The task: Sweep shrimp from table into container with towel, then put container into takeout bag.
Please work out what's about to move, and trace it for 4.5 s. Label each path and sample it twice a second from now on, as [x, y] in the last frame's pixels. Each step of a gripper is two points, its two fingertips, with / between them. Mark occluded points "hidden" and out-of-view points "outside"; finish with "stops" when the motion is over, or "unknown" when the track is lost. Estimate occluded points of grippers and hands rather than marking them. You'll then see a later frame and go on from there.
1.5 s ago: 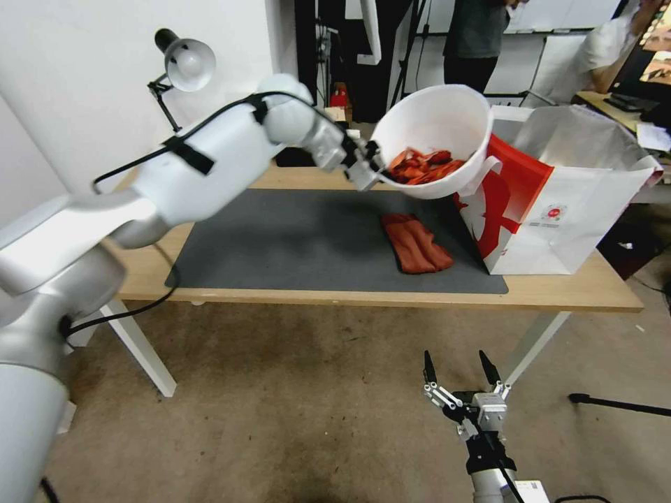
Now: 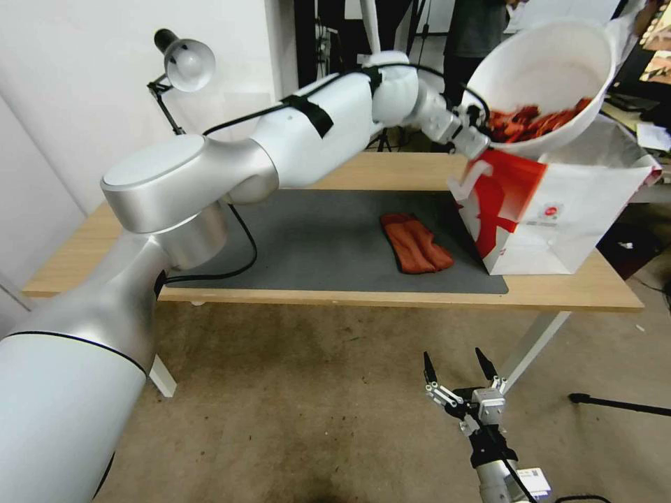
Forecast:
robot's left gripper: [491, 150]/[491, 150] [499, 156]/[492, 162] [528, 133]/[501, 167] [525, 69]/[518, 128] [426, 104]/[469, 128] [349, 181]/[392, 195] [300, 215]/[345, 228] [238, 299]/[286, 312] [211, 320]/[263, 332] [218, 314]/[270, 323]
robot's right gripper: [477, 350]/[427, 354] [474, 350]/[425, 354] [471, 351]/[422, 355] [466, 345]/[419, 350] [467, 340]/[420, 344] [471, 338]/[423, 341] [475, 332]/[426, 333] [484, 330]/[429, 332] [486, 328]/[433, 330] [484, 325]/[430, 327]

